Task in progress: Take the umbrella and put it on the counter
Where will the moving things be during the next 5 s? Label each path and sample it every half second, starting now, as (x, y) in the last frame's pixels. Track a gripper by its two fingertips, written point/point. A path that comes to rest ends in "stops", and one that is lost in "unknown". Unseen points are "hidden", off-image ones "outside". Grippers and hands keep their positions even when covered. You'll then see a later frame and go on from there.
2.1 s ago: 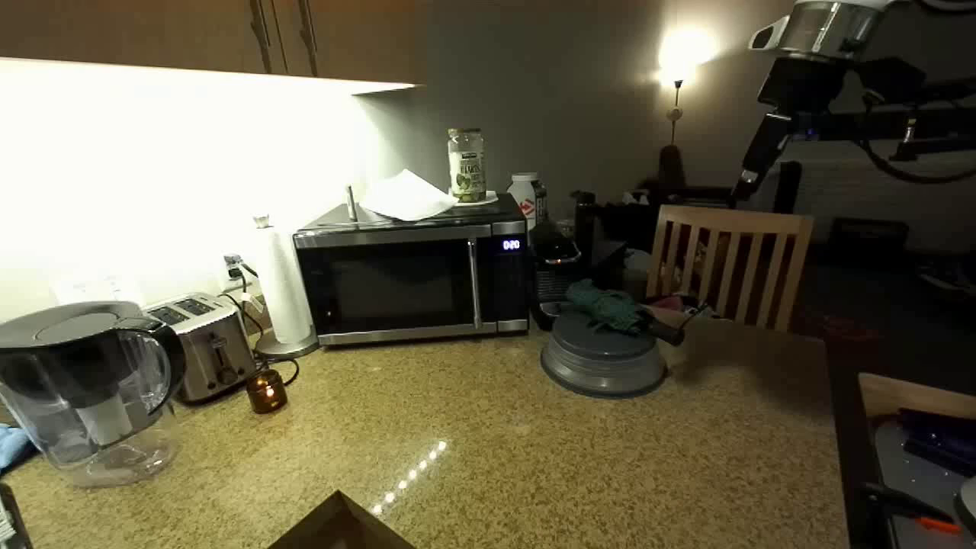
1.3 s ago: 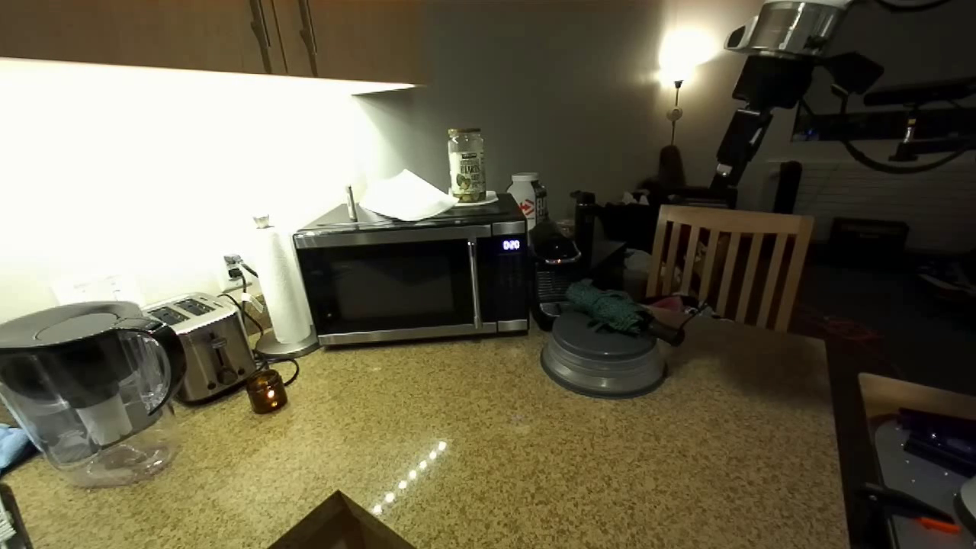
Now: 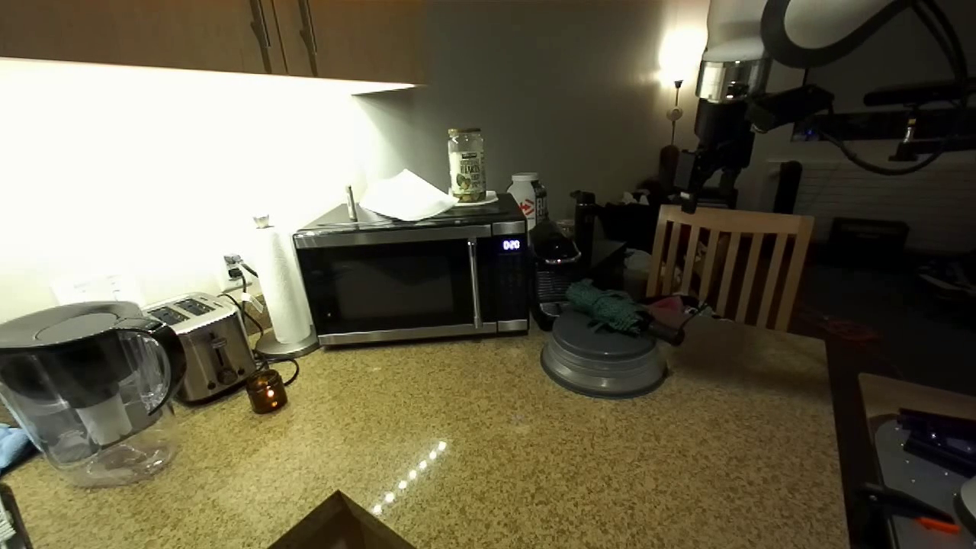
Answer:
black robot gripper: (686, 212)/(721, 206) (679, 227)/(717, 218) (669, 246)/(707, 234) (655, 268)/(690, 256) (645, 287)/(676, 274) (639, 290)/(667, 274) (633, 293)/(659, 274) (633, 294)/(658, 276) (630, 300)/(654, 284) (620, 311)/(643, 294) (607, 315)/(630, 299)

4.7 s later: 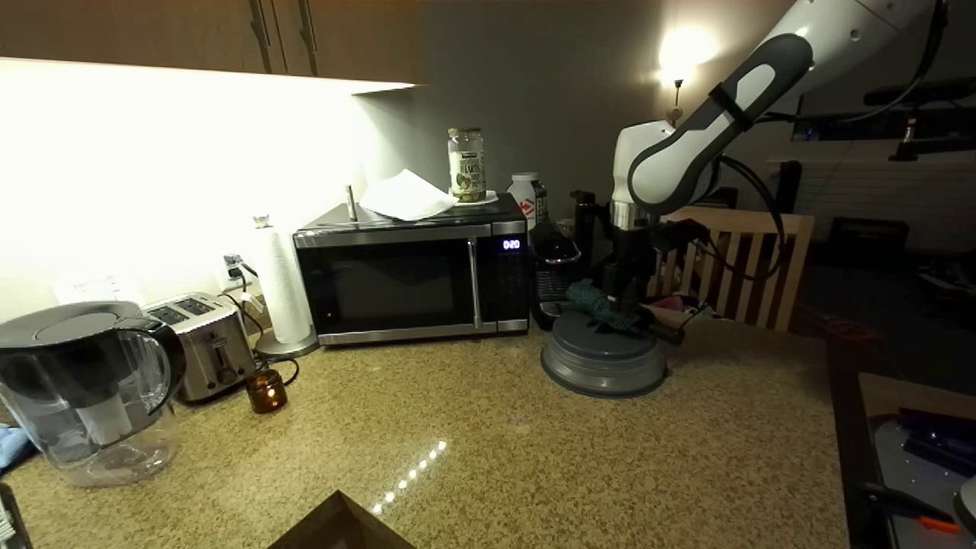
green folded umbrella: (619, 311) (619, 311) (620, 311) (622, 310) (621, 306) (608, 297) (588, 290) (578, 274) (575, 242) (569, 213) (559, 190)
black robot gripper: (612, 314)/(634, 297) (603, 317)/(626, 300) (605, 324)/(624, 307) (607, 324)/(620, 311) (607, 319)/(618, 307) (599, 308)/(610, 298) (586, 301)/(597, 290) (578, 284)/(589, 274) (576, 251)/(586, 243) (570, 221)/(579, 214) (556, 198)/(566, 192)

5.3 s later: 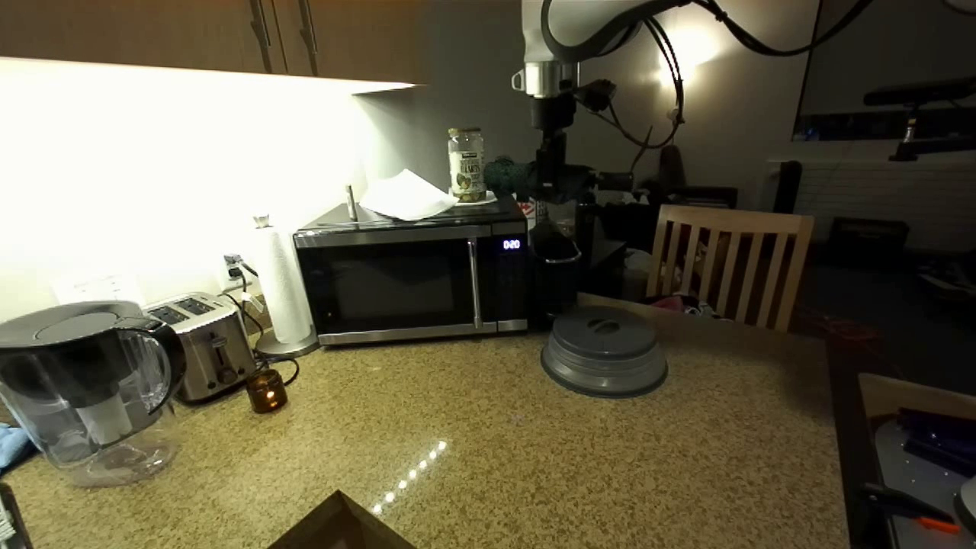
green folded umbrella: (549, 178) (532, 160) (513, 155) (508, 155) (504, 164) (511, 179) (517, 186) (521, 190) (520, 206) (523, 237) (537, 258)
black robot gripper: (544, 186)/(554, 180) (526, 169)/(535, 163) (507, 164)/(516, 160) (502, 165)/(511, 160) (498, 173)/(508, 168) (508, 186)/(517, 180) (514, 194)/(523, 188) (518, 198)/(527, 192) (518, 214)/(527, 207) (522, 246)/(530, 237) (536, 268)/(543, 258)

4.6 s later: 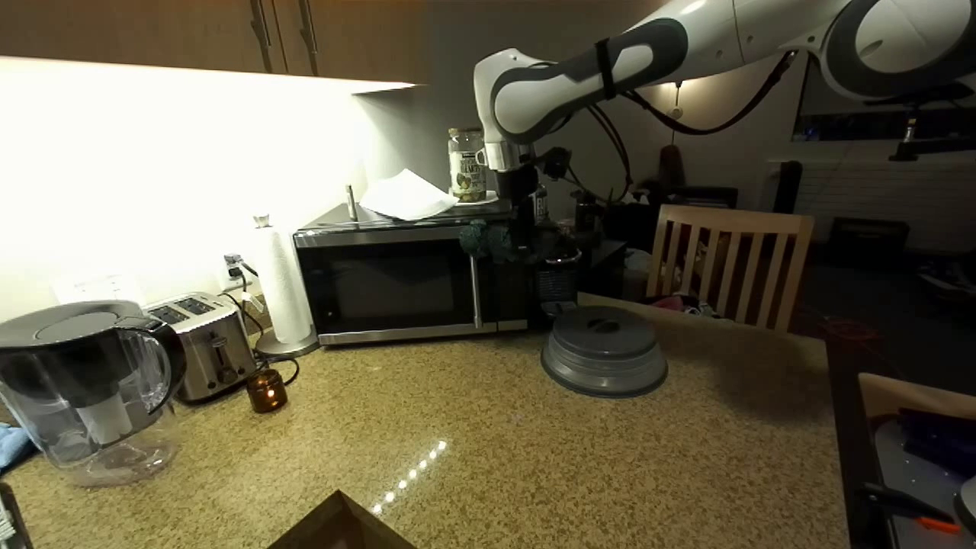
green folded umbrella: (525, 244) (540, 261) (538, 276) (547, 295) (562, 308) (590, 286) (615, 283) (616, 292) (607, 304) (603, 313) (601, 318)
black robot gripper: (523, 253)/(531, 244) (539, 272)/(546, 261) (537, 287)/(544, 276) (547, 305)/(553, 293) (561, 318)/(567, 306) (588, 297)/(594, 286) (613, 294)/(619, 282) (614, 303)/(620, 291) (605, 316)/(610, 303) (602, 325)/(606, 311) (600, 330)/(604, 317)

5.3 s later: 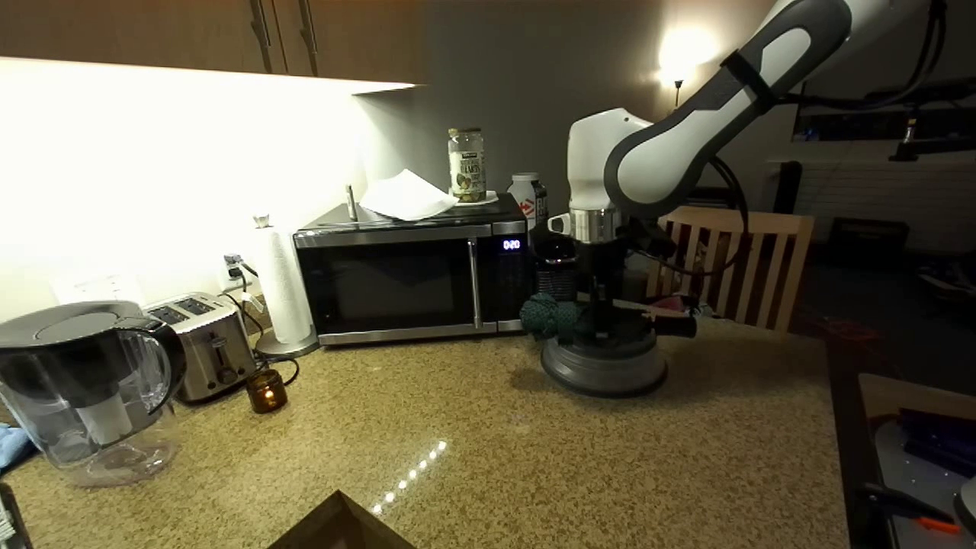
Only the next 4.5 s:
green folded umbrella: (599, 322) (585, 357) (570, 383) stops
black robot gripper: (599, 334)/(602, 320) (586, 369)/(589, 354) (569, 395)/(572, 380) (568, 398)/(571, 375) (568, 401)/(571, 371) (568, 377)/(572, 346) (585, 328)/(592, 303) (614, 301)/(623, 282) (624, 279)/(642, 268) (634, 259)/(660, 255)

